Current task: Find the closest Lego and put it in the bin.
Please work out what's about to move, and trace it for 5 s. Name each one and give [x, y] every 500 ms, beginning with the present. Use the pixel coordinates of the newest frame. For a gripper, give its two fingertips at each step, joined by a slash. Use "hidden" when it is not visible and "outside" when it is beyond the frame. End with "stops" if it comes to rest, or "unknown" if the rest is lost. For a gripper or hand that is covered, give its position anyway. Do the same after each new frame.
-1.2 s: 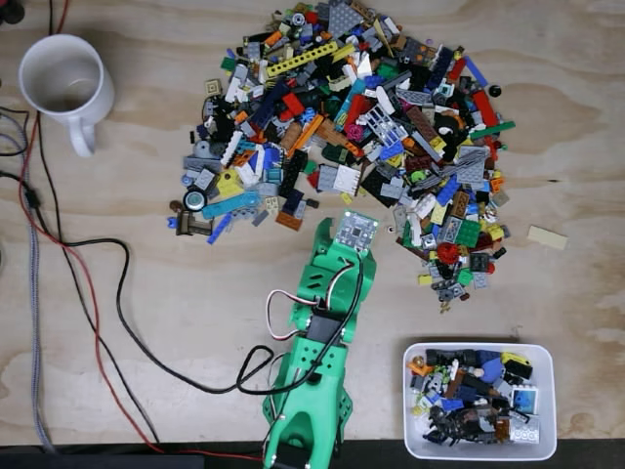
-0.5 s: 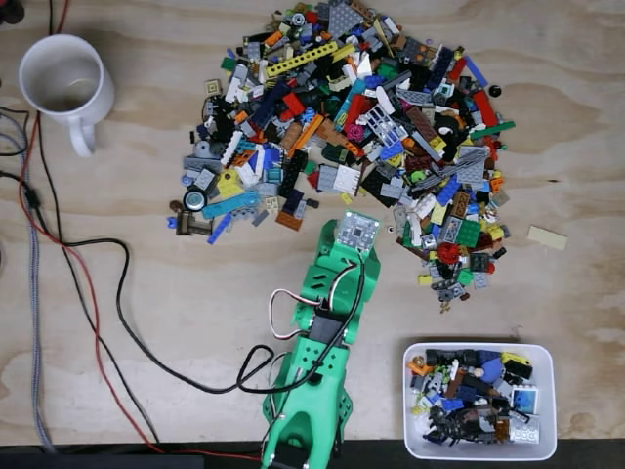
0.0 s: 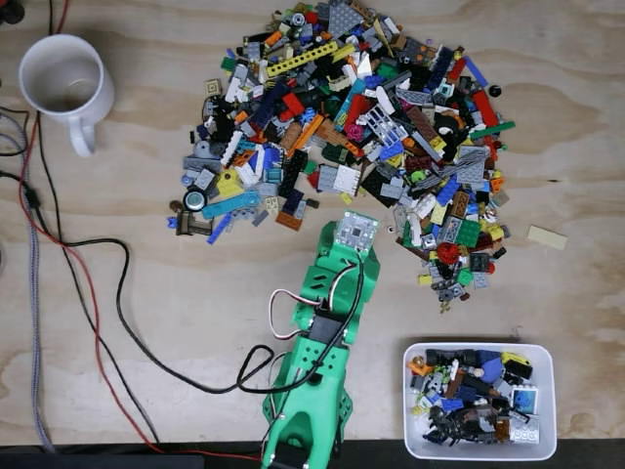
small yellow Lego brick: [425, 279] [425, 279] hidden hidden hidden hidden hidden hidden hidden hidden [460, 373]
gripper: [362, 242]/[346, 236] [362, 258]/[348, 249] [394, 285]/[390, 269] [415, 280]/[418, 265] [432, 292]/[434, 279] [413, 303]/[414, 290] [422, 300]/[422, 287] [416, 297]/[416, 292] [451, 298]/[451, 292] [484, 394]/[485, 387] [496, 357]/[494, 337]

